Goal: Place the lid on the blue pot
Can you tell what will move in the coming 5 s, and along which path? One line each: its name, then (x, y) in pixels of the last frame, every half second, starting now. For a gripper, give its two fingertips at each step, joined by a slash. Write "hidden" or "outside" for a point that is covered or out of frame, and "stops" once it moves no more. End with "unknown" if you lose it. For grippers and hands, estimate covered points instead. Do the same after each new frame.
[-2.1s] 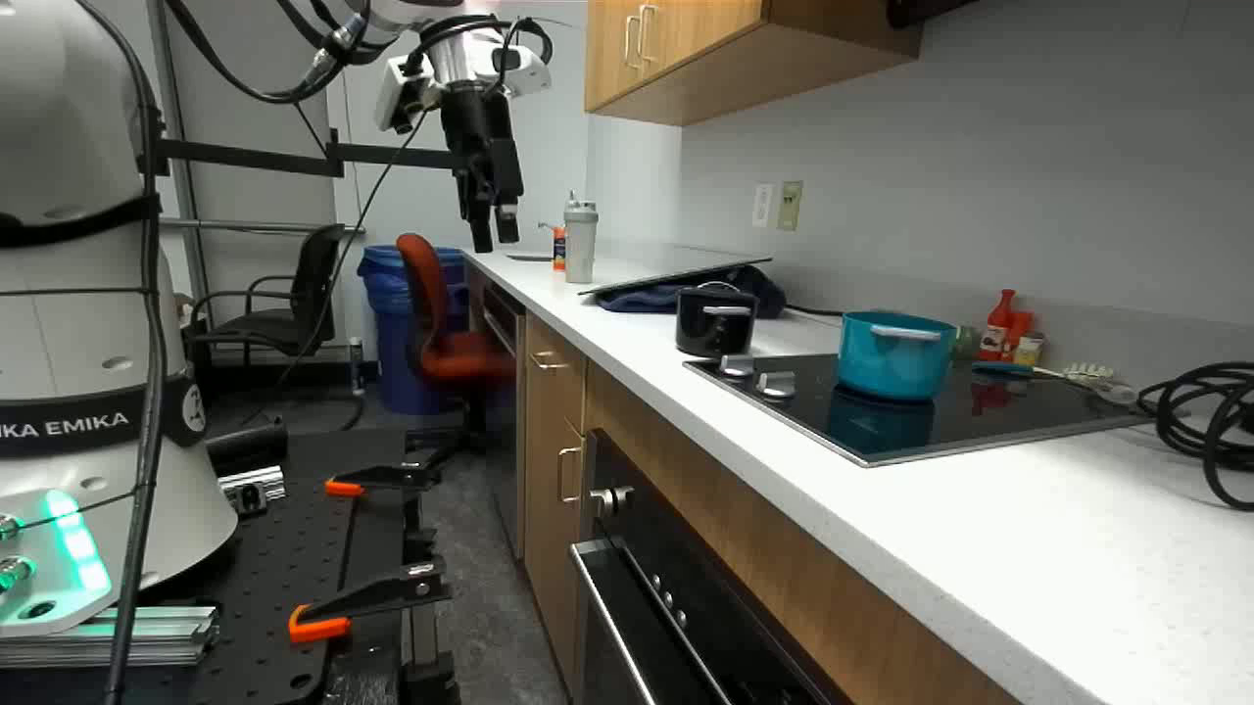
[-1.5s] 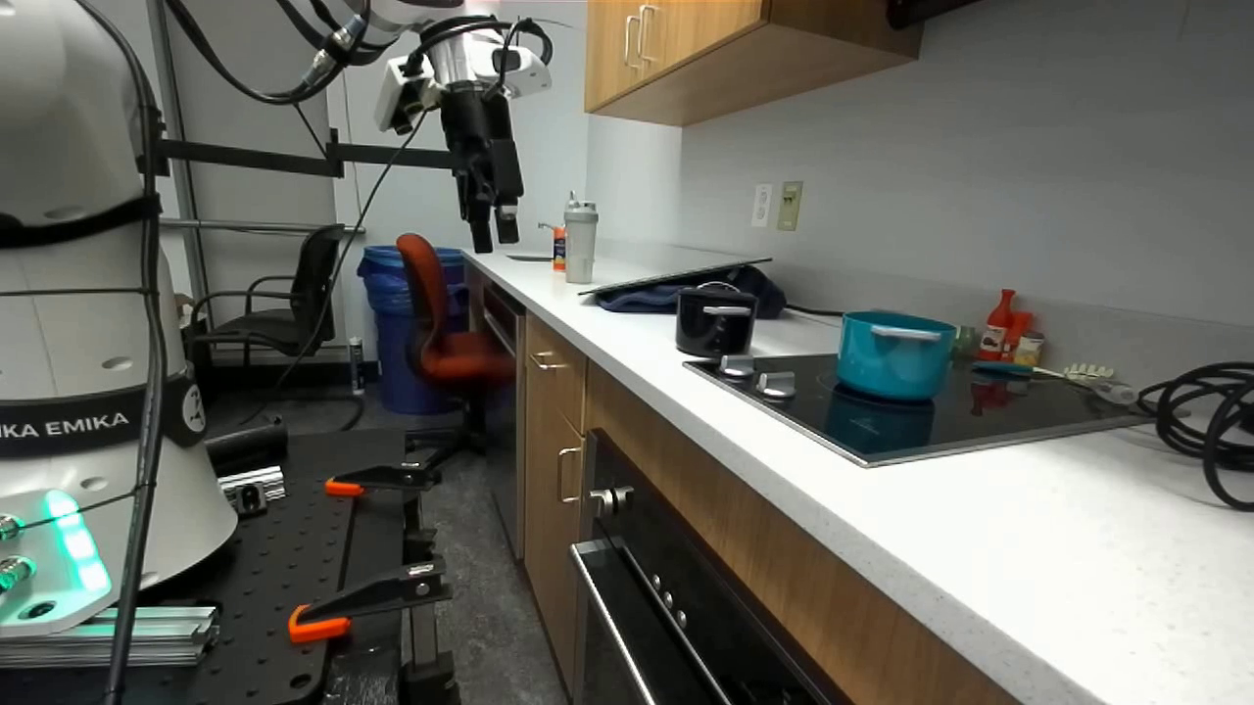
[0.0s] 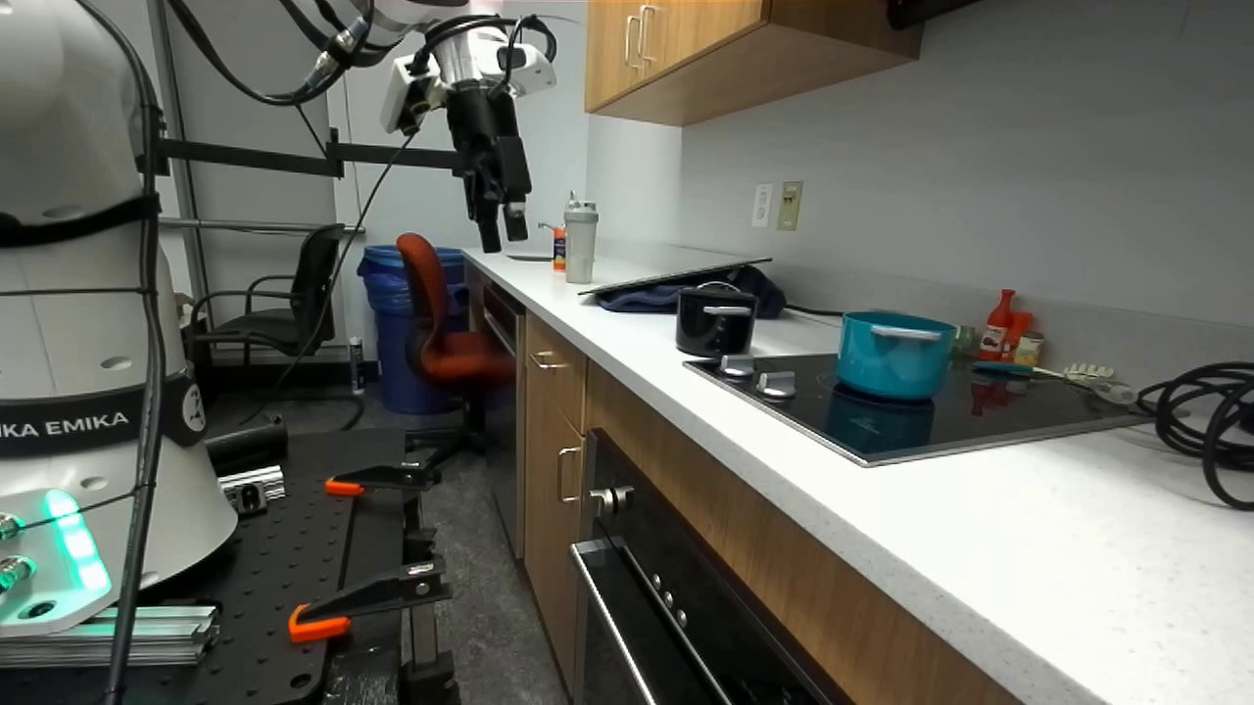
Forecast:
gripper: (521, 239)/(498, 252) (631, 211)/(605, 226) (631, 214)/(604, 229) (631, 214)/(604, 229) (631, 214)/(604, 229) (635, 220)/(609, 233) (663, 230)/(638, 240) (690, 241)/(666, 250) (708, 253)/(686, 262) (726, 267)/(706, 274) (723, 286)/(707, 290)

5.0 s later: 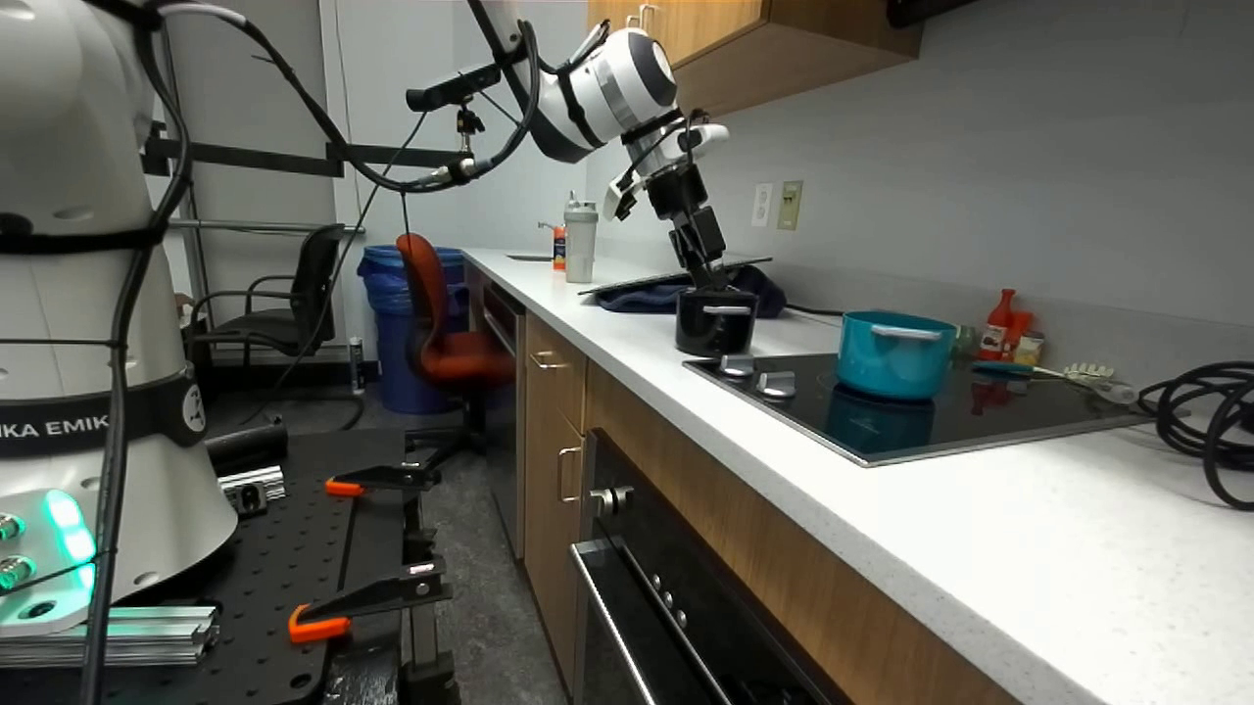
dark pot lid with metal handle: (717, 292) (719, 292) (720, 277) (721, 260) (730, 253) (754, 250) (779, 247) (788, 247) (788, 247) (788, 247) (801, 248)
gripper: (723, 286)/(707, 290) (727, 288)/(722, 289) (725, 287)/(722, 288) (724, 257)/(721, 258) (732, 242)/(730, 244) (757, 241)/(756, 242) (783, 235)/(784, 237) (789, 235)/(790, 236) (788, 235)/(789, 236) (788, 235)/(789, 236) (798, 237)/(799, 238)

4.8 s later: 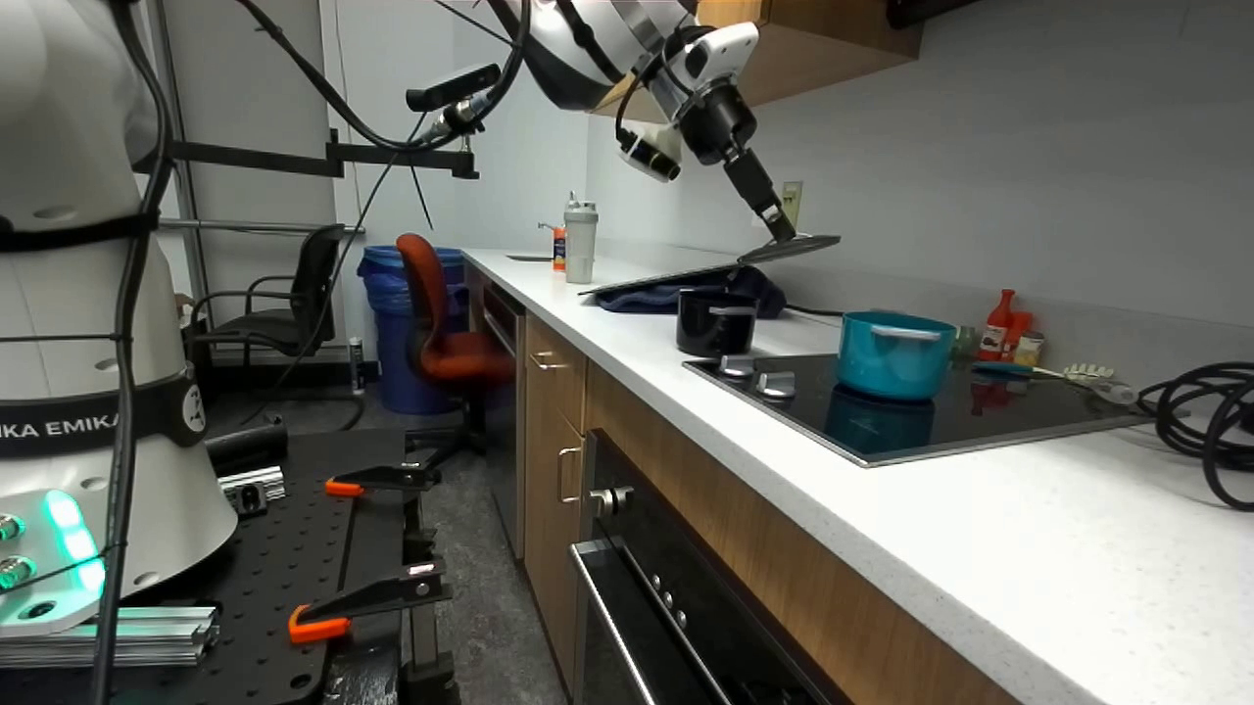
dark pot lid with metal handle: (790, 247) (819, 250) (851, 265) (894, 273) (907, 280) (917, 288) (914, 299) (911, 303) (911, 304) (904, 313) (902, 317)
gripper: (789, 237)/(790, 238) (820, 239)/(821, 239) (848, 258)/(850, 258) (895, 262)/(897, 262) (912, 266)/(914, 265) (916, 278)/(917, 277) (912, 292)/(914, 290) (910, 295)/(911, 293) (911, 295)/(913, 293) (906, 294)/(913, 290) (890, 285)/(903, 278)

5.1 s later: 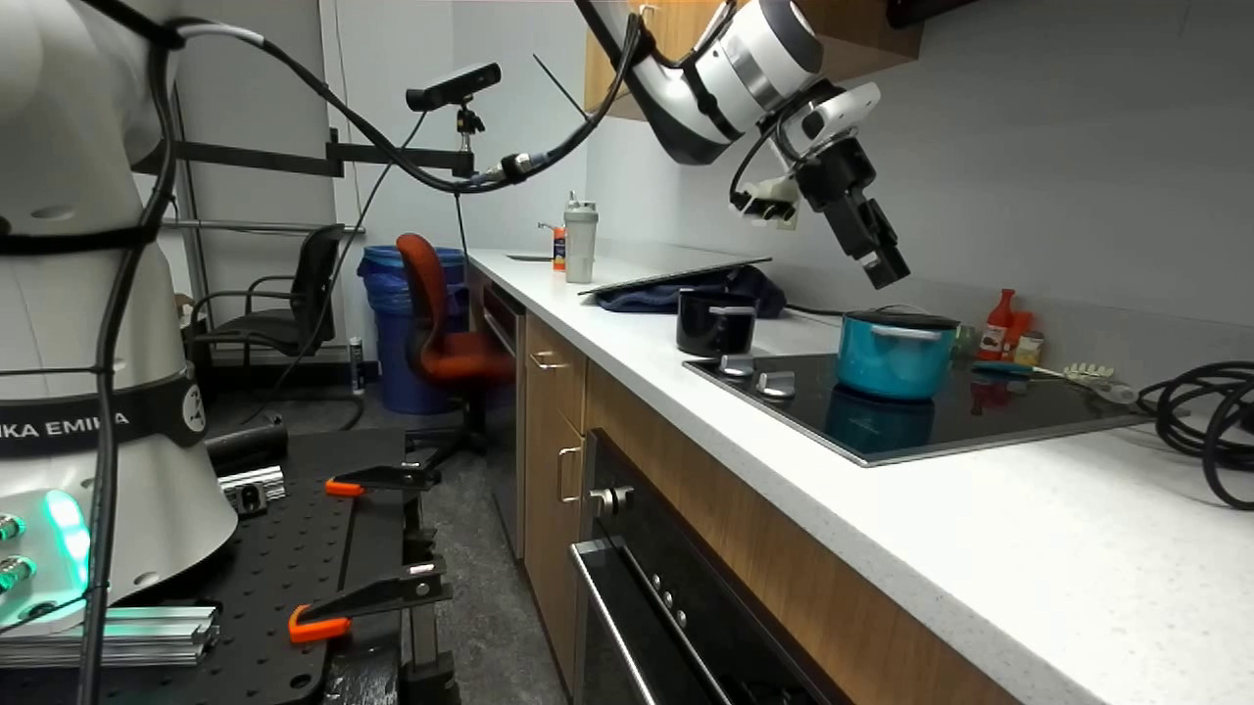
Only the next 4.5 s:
gripper: (889, 284)/(903, 276) (885, 263)/(898, 257) (848, 257)/(857, 254) (793, 264)/(797, 266) (745, 248)/(750, 254) (681, 211)/(695, 222) (644, 185)/(665, 202) (634, 175)/(658, 198) stops

